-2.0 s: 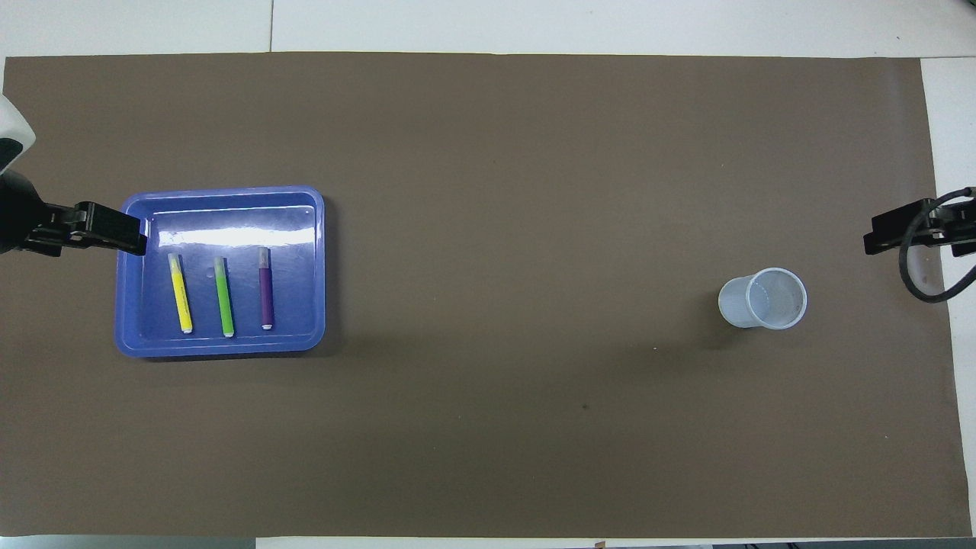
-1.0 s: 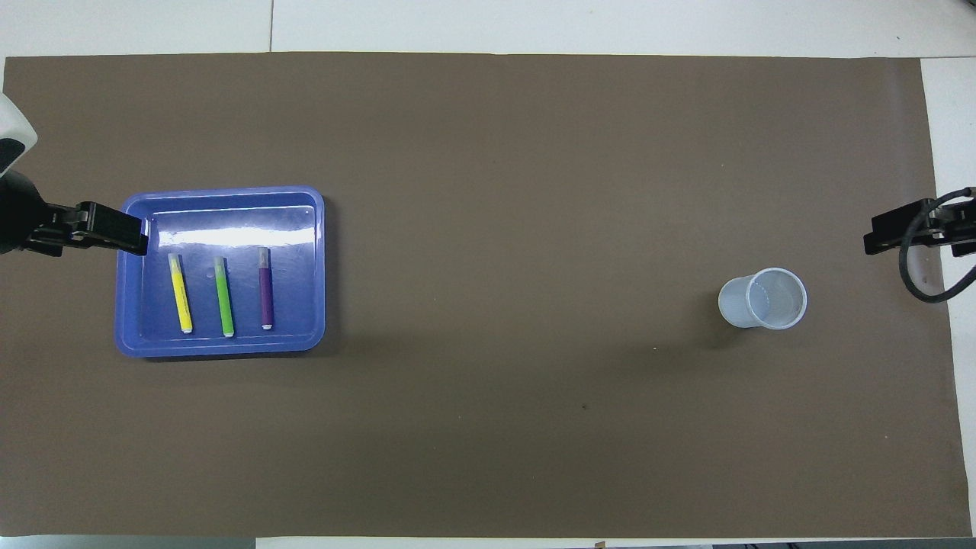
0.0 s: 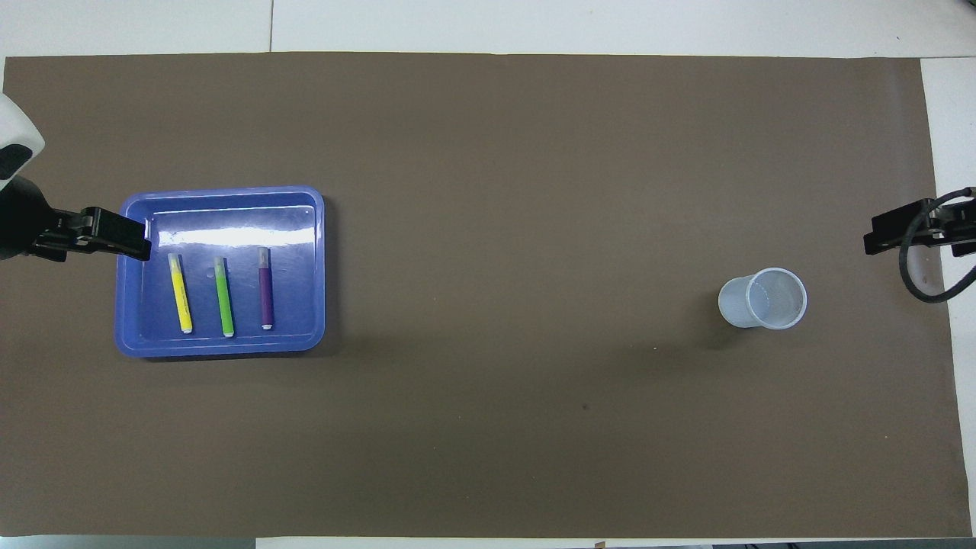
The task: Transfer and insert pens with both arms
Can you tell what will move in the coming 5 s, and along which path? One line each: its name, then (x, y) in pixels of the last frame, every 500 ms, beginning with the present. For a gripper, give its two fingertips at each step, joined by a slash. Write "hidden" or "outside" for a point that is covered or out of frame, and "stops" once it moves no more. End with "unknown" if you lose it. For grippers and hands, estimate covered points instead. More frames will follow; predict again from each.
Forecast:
yellow pen: (180, 294) (180, 294) (180, 294) (180, 294) (180, 294) (180, 294) (179, 294) (177, 291) (182, 283) (264, 284) (392, 287)
robot's left gripper: (142, 250)/(63, 252) (150, 277)/(77, 282) (154, 285)/(92, 297) (187, 288)/(133, 299) (197, 284)/(149, 294) (196, 280)/(154, 289) (185, 279)/(167, 283) (180, 278)/(171, 280) (180, 268)/(169, 270) (261, 266)/(253, 273) (383, 273)/(378, 285)

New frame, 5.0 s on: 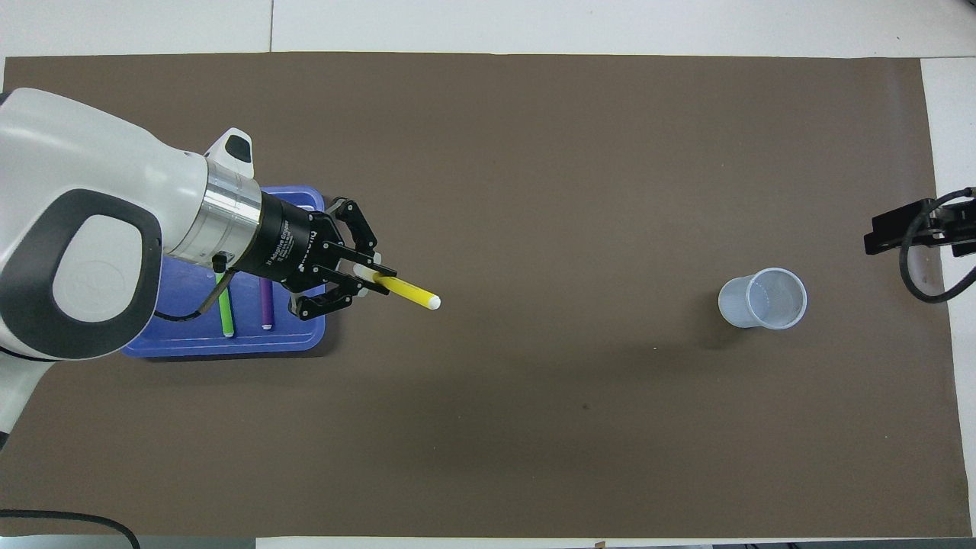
yellow pen: (398, 287) (486, 291) (531, 307) (539, 309) (542, 308) (544, 309) (543, 306) stops
robot's left gripper: (387, 273)/(382, 285) (476, 279)/(473, 293) (518, 301)/(518, 314) (525, 302)/(526, 316) (528, 301)/(529, 314) stops
robot's right gripper: (954, 247)/(872, 244) (947, 249)/(870, 247) (845, 268)/(779, 245) (736, 266)/(692, 222) (653, 302)/(602, 264) (616, 308)/(563, 286) (604, 309)/(566, 298) (596, 312)/(566, 303) (580, 311)/(570, 308) (575, 311)/(575, 311) (600, 295)/(560, 282)

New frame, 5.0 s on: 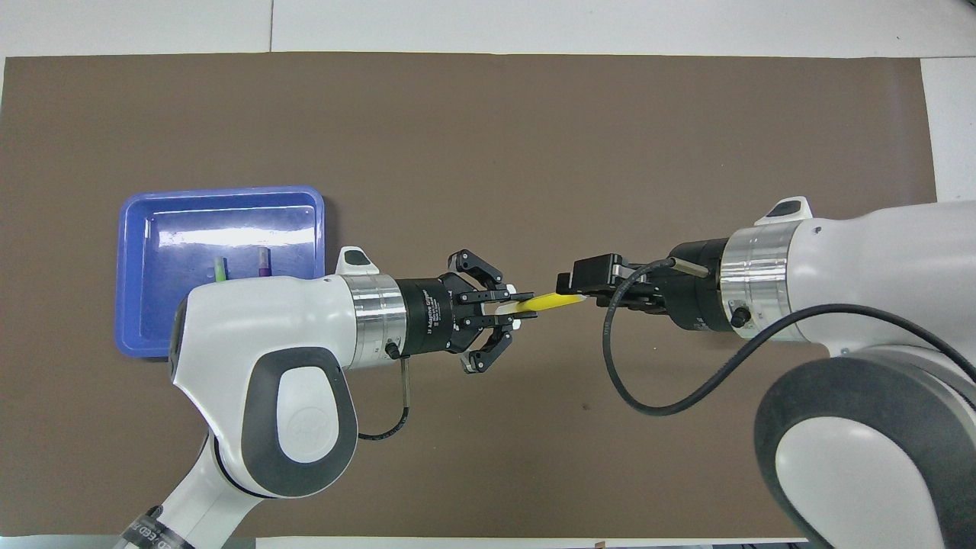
yellow pen: (541, 302) (541, 302) (544, 303) (713, 294) (785, 282) (796, 284) (782, 293) (767, 299) (764, 306) hidden hidden
robot's left gripper: (529, 296)/(531, 309) (529, 295)/(531, 308) (532, 297)/(534, 310) (534, 272)/(541, 334) (523, 260)/(532, 336) (475, 233)/(480, 306) (414, 236)/(404, 304) (356, 238)/(330, 297) (270, 253)/(224, 290) (230, 266)/(174, 275) (236, 276)/(184, 279)
robot's right gripper: (598, 295)/(562, 284) (590, 292)/(557, 281) (582, 291)/(571, 288) (761, 272)/(750, 274) (825, 260)/(814, 265) (822, 263)/(812, 269) (819, 272)/(803, 281) (856, 245)/(800, 277) (788, 245)/(732, 276) (662, 288)/(603, 275) (581, 313)/(531, 272)

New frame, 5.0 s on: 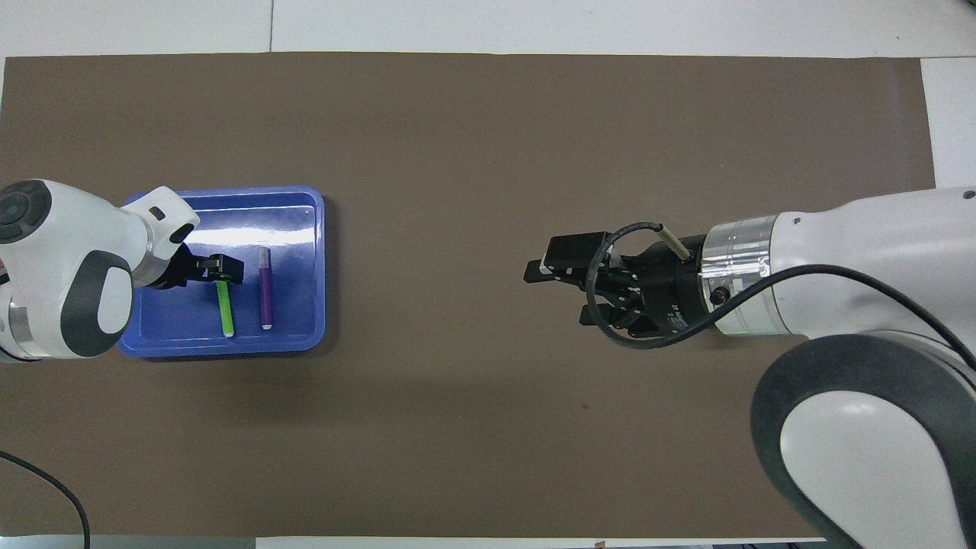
green pen: (224, 297) (224, 297) (224, 298) (218, 299) (208, 294) (272, 285) (379, 277) (430, 290) (435, 288) (436, 284) (438, 280)
robot's left gripper: (237, 277)/(185, 280) (240, 287)/(199, 289) (231, 285)/(206, 285) (224, 284)/(214, 284) (210, 279)/(200, 280) (271, 266)/(263, 275) (369, 265)/(365, 277) (429, 283)/(428, 295) (424, 280)/(423, 292) (428, 273)/(427, 285) (429, 272)/(429, 284)
robot's right gripper: (579, 312)/(530, 271) (558, 299)/(517, 252) (539, 314)/(495, 270) (523, 324)/(478, 278) (517, 315)/(467, 280) (518, 314)/(468, 285) (518, 300)/(468, 272) (488, 300)/(436, 276) (498, 295)/(446, 280) (490, 293)/(450, 281) (481, 285)/(455, 276)

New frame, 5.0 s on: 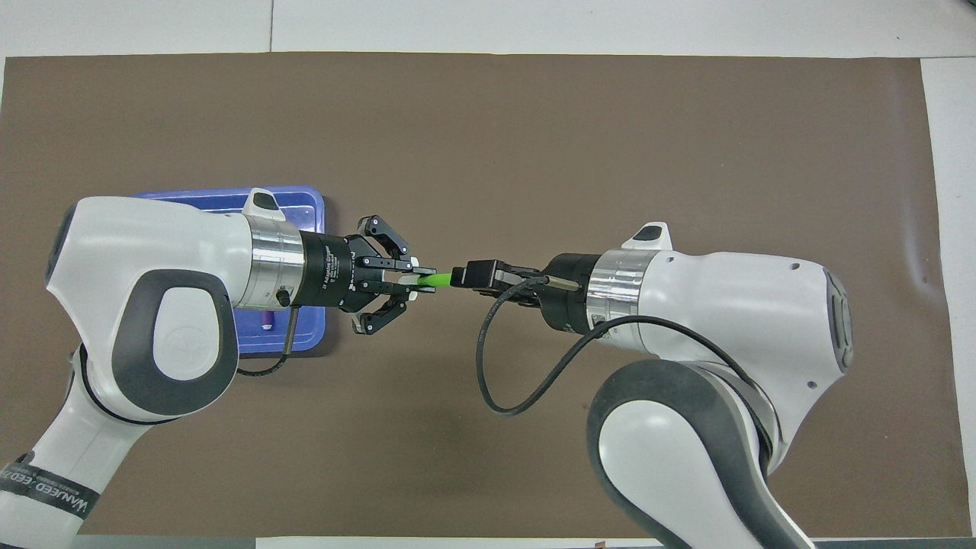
green pen: (438, 281) (438, 277) (439, 275) (439, 274) (469, 273) (642, 300) (799, 303) (808, 289) (804, 294) (800, 303) (773, 289)
robot's left gripper: (429, 272)/(429, 284) (429, 269)/(429, 281) (429, 267)/(429, 279) (430, 267)/(430, 279) (423, 240)/(424, 293) (417, 230)/(419, 302) (394, 253)/(369, 313) (294, 262)/(243, 291) (287, 276)/(231, 280) (292, 275)/(244, 278) (268, 272)/(257, 273)
robot's right gripper: (481, 285)/(455, 276) (480, 280)/(461, 274) (481, 277)/(462, 270) (475, 274)/(466, 270) (495, 269)/(486, 266) (673, 286)/(664, 287) (837, 289)/(829, 294) (844, 274)/(837, 280) (836, 277)/(830, 283) (831, 288)/(825, 293) (853, 270)/(825, 298)

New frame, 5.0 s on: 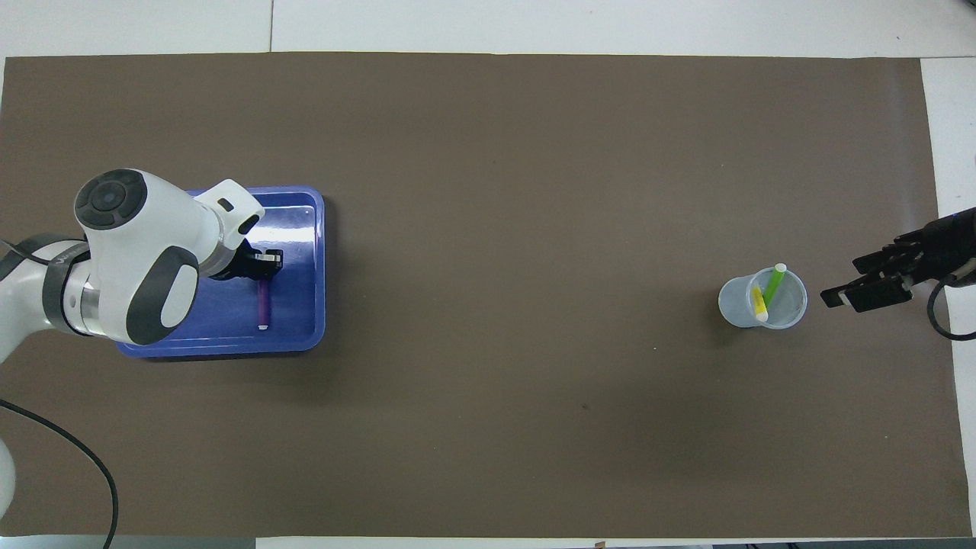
purple pen: (262, 290) (256, 286) (272, 271) (342, 252) (400, 254) (447, 264) (466, 265) (463, 260) (461, 258) (461, 260) (496, 274)
robot's left gripper: (267, 272)/(258, 273) (261, 272)/(251, 273) (261, 251)/(251, 256) (339, 240)/(333, 251) (396, 239)/(394, 252) (443, 258)/(442, 271) (450, 259)/(449, 272) (447, 251)/(447, 264) (447, 251)/(447, 263) (447, 249)/(448, 264) (439, 218)/(442, 286)
robot's right gripper: (854, 269)/(825, 298) (766, 259)/(733, 274) (660, 265)/(618, 255) (618, 259)/(576, 239) (571, 243)/(530, 211) (525, 250)/(485, 223) (514, 258)/(479, 240) (503, 262)/(476, 250) (496, 260)/(482, 254) (493, 259)/(484, 255) (548, 272)/(538, 269)

